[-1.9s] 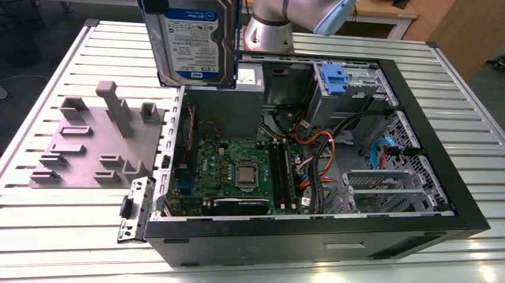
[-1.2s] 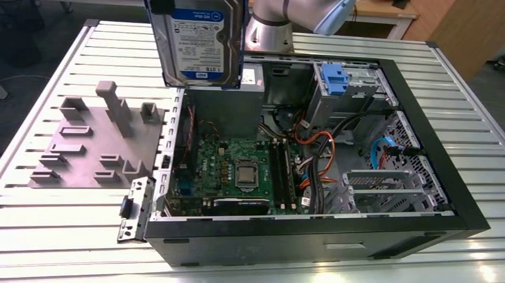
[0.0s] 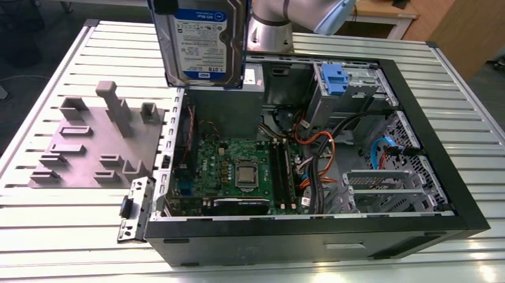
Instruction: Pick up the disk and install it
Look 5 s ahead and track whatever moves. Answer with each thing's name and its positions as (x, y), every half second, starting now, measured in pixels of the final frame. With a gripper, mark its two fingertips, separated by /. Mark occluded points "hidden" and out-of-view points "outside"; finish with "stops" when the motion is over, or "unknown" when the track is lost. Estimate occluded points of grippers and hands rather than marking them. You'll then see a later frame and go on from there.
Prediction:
hard disk in blue caddy: (202, 35) (208, 36) (215, 36) (222, 36) (227, 37) (231, 37) (236, 37) (241, 37) (245, 38) (250, 38) (255, 38)
gripper: (174, 1)/(171, 14) (180, 2)/(177, 14) (187, 2)/(184, 14) (194, 3)/(192, 15) (201, 3)/(199, 15) (206, 3)/(205, 16) (211, 4)/(210, 16) (216, 4)/(214, 16) (221, 4)/(220, 17) (225, 5)/(225, 17) (230, 5)/(229, 17)

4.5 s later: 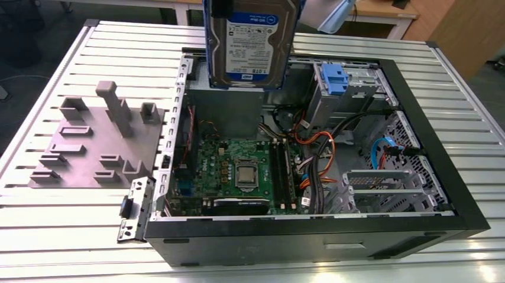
hard disk in blue caddy: (250, 38) (255, 38) (259, 38) (264, 38) (268, 39) (272, 39) stops
gripper: (225, 5)/(225, 17) (230, 5)/(229, 17) (234, 5)/(234, 17) (239, 6)/(240, 18) (244, 6)/(245, 18) (248, 6)/(249, 18) stops

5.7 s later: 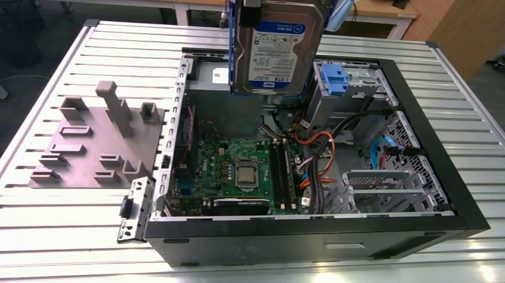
hard disk in blue caddy: (275, 44) (278, 47) (280, 48) (281, 51) (282, 54) (282, 55) (282, 56) (282, 57) (287, 57) (292, 58) (294, 60)
gripper: (251, 13)/(251, 26) (254, 15)/(255, 27) (255, 17)/(256, 30) (256, 21)/(257, 34) (256, 23)/(257, 36) (256, 23)/(257, 37) (256, 25)/(257, 39) (257, 27)/(258, 40) (263, 27)/(265, 41) (267, 28)/(269, 41) (268, 29)/(270, 43)

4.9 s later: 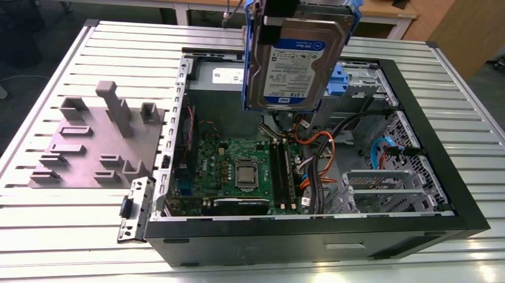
hard disk in blue caddy: (294, 59) (295, 62) (296, 64) (298, 65) (303, 66) (307, 68) (312, 69) (316, 71) (320, 73) (324, 75) (325, 77)
gripper: (268, 29)/(269, 43) (268, 32)/(270, 46) (269, 34)/(271, 49) (272, 35)/(274, 49) (282, 36)/(284, 50) (285, 36)/(288, 51) (286, 39)/(289, 54) (287, 42)/(290, 58) (288, 45)/(291, 60) (298, 46)/(302, 61) (299, 46)/(303, 61)

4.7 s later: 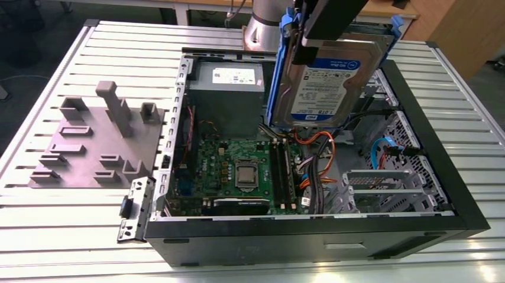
hard disk in blue caddy: (325, 76) (326, 77) (326, 79) (326, 80) (327, 81) (327, 82) (328, 83) (329, 84) (332, 86) (340, 87) (347, 88)
gripper: (299, 46)/(303, 61) (299, 46)/(303, 61) (299, 46)/(303, 61) (300, 48)/(304, 64) (301, 51)/(305, 67) (301, 52)/(305, 68) (301, 53)/(305, 69) (302, 55)/(306, 71) (304, 56)/(309, 73) (314, 57)/(318, 73) (322, 58)/(327, 74)

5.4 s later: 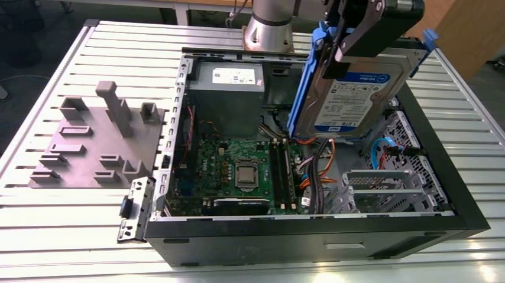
hard disk in blue caddy: (350, 88) (352, 89) (353, 89) (353, 89) (356, 94) (361, 101) (367, 108) (375, 116) (382, 122) (390, 127) (400, 130)
gripper: (327, 58)/(332, 75) (329, 59)/(334, 75) (329, 59)/(334, 75) (329, 59)/(334, 75) (330, 63)/(336, 80) (335, 71)/(341, 89) (342, 78)/(348, 96) (350, 84)/(357, 103) (356, 93)/(363, 112) (366, 98)/(374, 118) (377, 102)/(386, 121)

